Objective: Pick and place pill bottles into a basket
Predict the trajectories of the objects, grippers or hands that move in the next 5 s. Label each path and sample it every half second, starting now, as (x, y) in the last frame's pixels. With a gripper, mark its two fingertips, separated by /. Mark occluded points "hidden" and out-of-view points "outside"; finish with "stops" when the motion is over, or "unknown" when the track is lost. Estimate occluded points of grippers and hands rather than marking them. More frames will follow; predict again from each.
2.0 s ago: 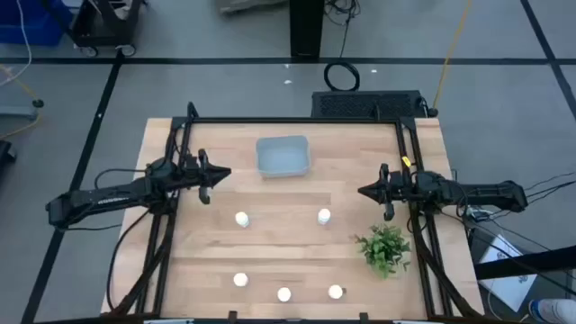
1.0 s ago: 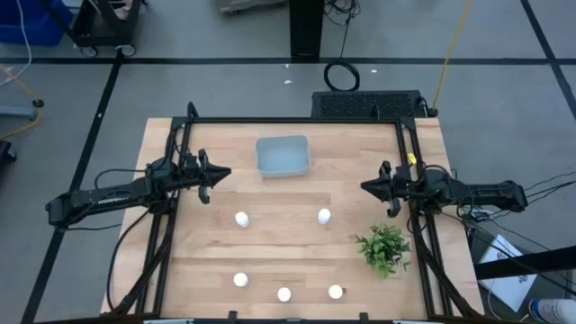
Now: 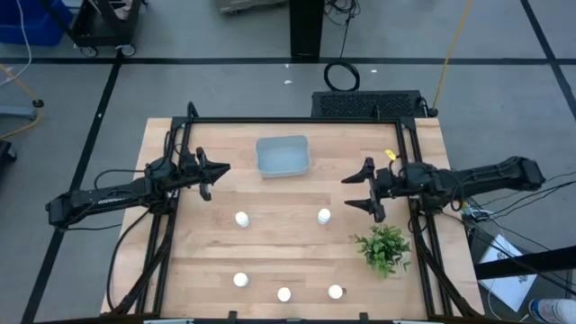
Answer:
white pill bottle: (324, 216) (324, 216) (324, 216) (324, 216) (324, 216) (324, 216) (324, 216) (322, 214) (316, 193) (314, 181) (310, 160)
robot's right gripper: (344, 201)/(341, 182) (325, 204)/(325, 185) (320, 211)/(322, 194) (320, 216)/(322, 200) (321, 221)/(323, 205) (323, 222)/(325, 206) (321, 220)/(323, 208) (320, 218)/(321, 209) (314, 194)/(316, 184) (317, 186)/(318, 175) (316, 164)/(319, 153)

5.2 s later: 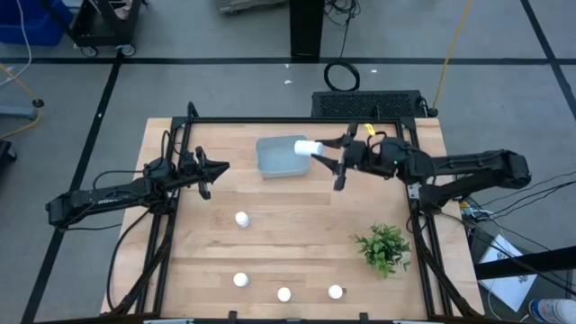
white pill bottle: (309, 148) (291, 137) (286, 126) (288, 135) (292, 145) (292, 148) (290, 151) stops
robot's right gripper: (312, 152)/(315, 142) (292, 138)/(295, 129) (283, 127)/(287, 119) (287, 136)/(290, 129) (288, 146)/(291, 140) (290, 148)/(293, 142) (288, 152)/(292, 146) (288, 156)/(292, 149) (288, 157)/(292, 147) (284, 151)/(288, 140) (283, 164)/(285, 150)

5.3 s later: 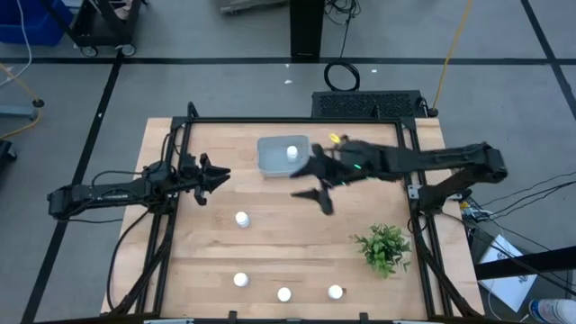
robot's left gripper: (231, 171)/(231, 176) (229, 179)/(224, 193) (233, 188)/(232, 201) (238, 194)/(242, 209) (237, 201)/(242, 216) (236, 199)/(243, 210) (238, 204)/(246, 216) (241, 206)/(248, 217) (241, 211)/(248, 224) stops
robot's right gripper: (294, 196)/(292, 180) (360, 238)/(350, 220) (374, 244)/(363, 225) stops

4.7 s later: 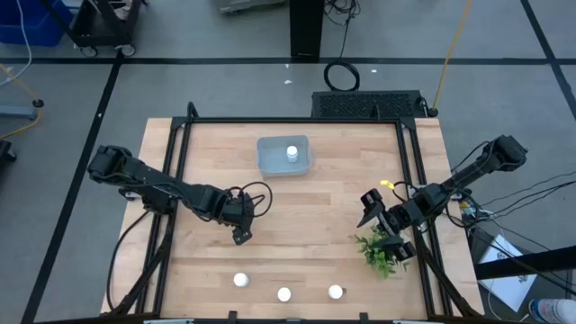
white pill bottle: hidden hidden (255, 209) (241, 183) (223, 150) (239, 134) (259, 124) (271, 134) (270, 148) (268, 154) (268, 154)
robot's left gripper: (242, 214)/(248, 226) (244, 213)/(247, 221) (251, 203)/(254, 212) (244, 177)/(246, 187) (218, 145)/(221, 156) (232, 129)/(236, 138) (253, 120)/(258, 128) (267, 127)/(271, 134) (267, 135)/(271, 142) (267, 134)/(269, 136) (267, 134)/(269, 138)
robot's right gripper: (370, 246)/(359, 228) (370, 246)/(359, 228) (370, 246)/(358, 228) (370, 246)/(358, 228) (369, 246)/(359, 228) (365, 240)/(356, 221) (362, 238)/(353, 219) stops

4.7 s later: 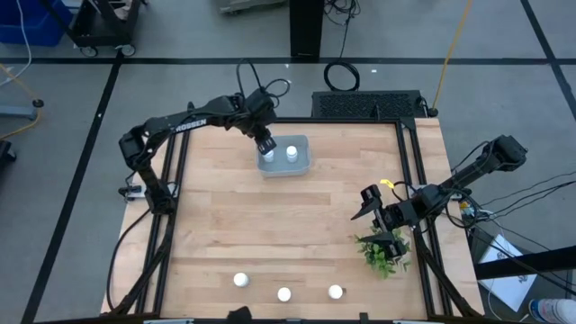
robot's left gripper: (266, 134)/(268, 137) (262, 138)/(265, 142) (270, 156)/(272, 164) (266, 200)/(265, 209) (253, 226)/(249, 236) (255, 223)/(246, 244) stops
robot's right gripper: (360, 239)/(352, 220) (357, 238)/(349, 219) (352, 235)/(345, 217) (350, 236)/(343, 218) (330, 239)/(327, 222) (332, 289)/(326, 269) (332, 295)/(330, 273) (333, 300)/(333, 278) stops

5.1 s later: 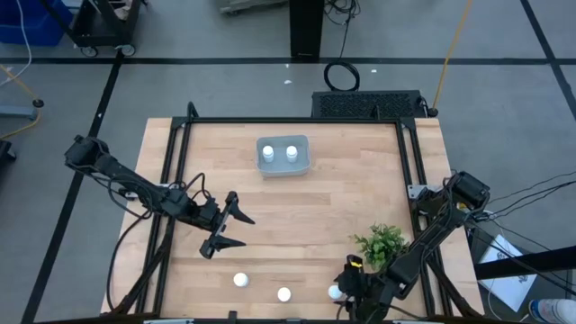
white pill bottle: (336, 292) (336, 292) (335, 292) (329, 279) (322, 247) (312, 209) (299, 174) (294, 148) (282, 144) (280, 144) (279, 151)
robot's left gripper: (255, 224)/(246, 244) (255, 224)/(246, 244) (255, 224)/(246, 244) (255, 224)/(246, 244) (255, 220)/(247, 241) (255, 203)/(252, 224) (241, 181)/(244, 201) (235, 177)/(241, 197) (233, 173)/(240, 191) (233, 177)/(239, 195) (233, 178)/(240, 196)
robot's right gripper: (335, 303)/(335, 283) (334, 305)/(334, 285) (332, 301)/(332, 286) (327, 291)/(327, 279) (317, 257)/(319, 245) (307, 216)/(311, 204) (295, 178)/(299, 167) (291, 151)/(295, 140) (276, 147)/(279, 137) (275, 147)/(278, 139) (274, 156)/(277, 148)

